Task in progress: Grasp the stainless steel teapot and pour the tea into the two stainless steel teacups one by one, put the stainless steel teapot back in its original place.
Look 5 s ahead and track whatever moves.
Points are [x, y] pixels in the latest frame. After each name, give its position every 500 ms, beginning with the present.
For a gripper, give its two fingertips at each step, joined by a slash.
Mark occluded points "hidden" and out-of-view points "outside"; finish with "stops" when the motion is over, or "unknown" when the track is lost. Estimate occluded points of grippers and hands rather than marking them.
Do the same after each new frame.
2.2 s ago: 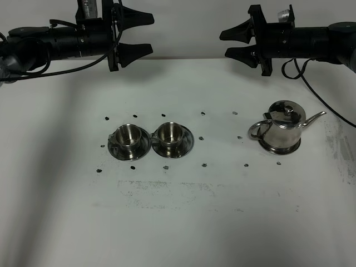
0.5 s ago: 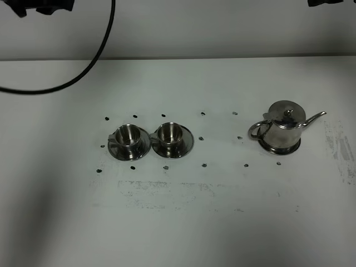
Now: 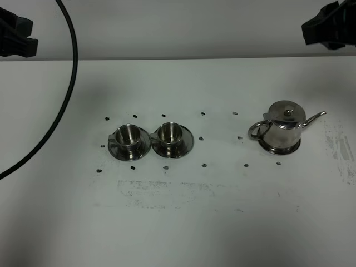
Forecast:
right gripper: [304, 33]/[319, 19] [301, 89]/[315, 75] [276, 118]/[276, 103] [257, 131]/[254, 116] [239, 142]/[235, 126] [224, 150]/[221, 133] [218, 148]/[217, 132] [212, 146]/[213, 131] [202, 127]/[209, 112] [213, 124]/[220, 109] [233, 130]/[240, 116]

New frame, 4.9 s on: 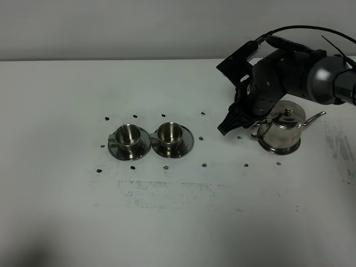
right gripper: [228, 128]/[235, 113] [248, 138]/[257, 124] [260, 158]/[271, 143] [240, 140]/[253, 126] [268, 126]/[285, 118] [282, 124]/[301, 118] [267, 139]/[287, 131] [257, 155]/[276, 145] [256, 164]/[274, 153] [266, 163]/[284, 153] [284, 158]/[300, 148]

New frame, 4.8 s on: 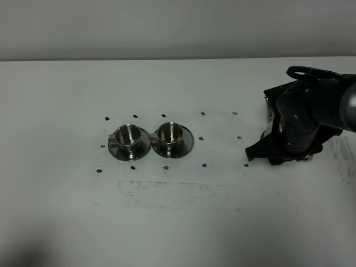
stainless steel teapot: [286, 131] [286, 131] [286, 131] [286, 131] [286, 131] [286, 131] [286, 131] [287, 127] [288, 117] [290, 106] [265, 95]
right gripper: [275, 163]/[293, 153] [299, 150]/[311, 141] [317, 140]/[326, 133] [308, 141]/[318, 133] [298, 142]/[310, 133] [300, 143]/[312, 135] [299, 148]/[309, 141] [301, 147]/[307, 142] [305, 136]/[310, 132] [309, 126]/[314, 122] [285, 115]/[290, 111]

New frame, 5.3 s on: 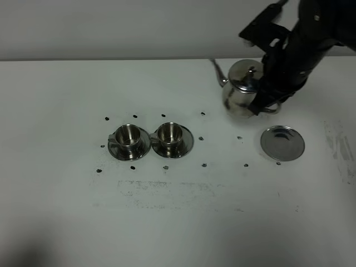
stainless steel teapot: [245, 88] [161, 101] [156, 104] [151, 108] [147, 106] [152, 97] [157, 97] [157, 97] [157, 100] stops
right gripper: [265, 107]/[270, 103] [185, 118]/[189, 114] [180, 118]/[184, 113] [176, 117]/[178, 112] [172, 110]/[173, 105] [176, 94]/[175, 89] [180, 90]/[178, 85] [179, 88]/[176, 84] [178, 90]/[176, 85] [176, 90]/[173, 85] [175, 87]/[172, 83]

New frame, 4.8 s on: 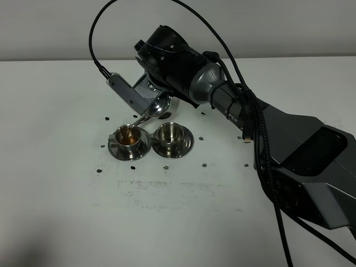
stainless steel teapot: [156, 101] [158, 98] [160, 96] [160, 96] [159, 96] [158, 97] [156, 98] [145, 95] [123, 86] [122, 128] [105, 160]
right gripper: [175, 89]/[172, 85] [176, 85]/[173, 81] [177, 83]/[174, 79] [177, 83]/[174, 79] [176, 83]/[173, 79] [175, 84]/[172, 79] [174, 85]/[171, 81] [166, 85]/[164, 80] [150, 81]/[149, 75] [153, 130]/[154, 124] [134, 171]/[136, 166]

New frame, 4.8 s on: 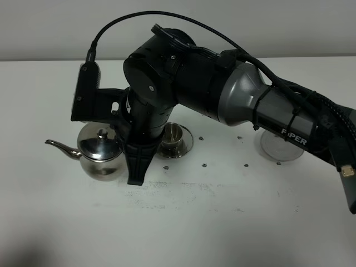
stainless steel teapot: [102, 151] [111, 173] [109, 177] [109, 151] [143, 135] [178, 120] [204, 107] [205, 103] [202, 105] [203, 100] [202, 98]
right gripper: [132, 162]/[134, 157] [136, 184]/[138, 179] [133, 187]/[135, 182] [135, 162]/[137, 157] [168, 140]/[169, 135] [202, 118]/[201, 113] [228, 100]/[226, 95] [228, 94]/[225, 89] [224, 95]/[221, 90] [223, 88]/[220, 84] [221, 86]/[218, 82]

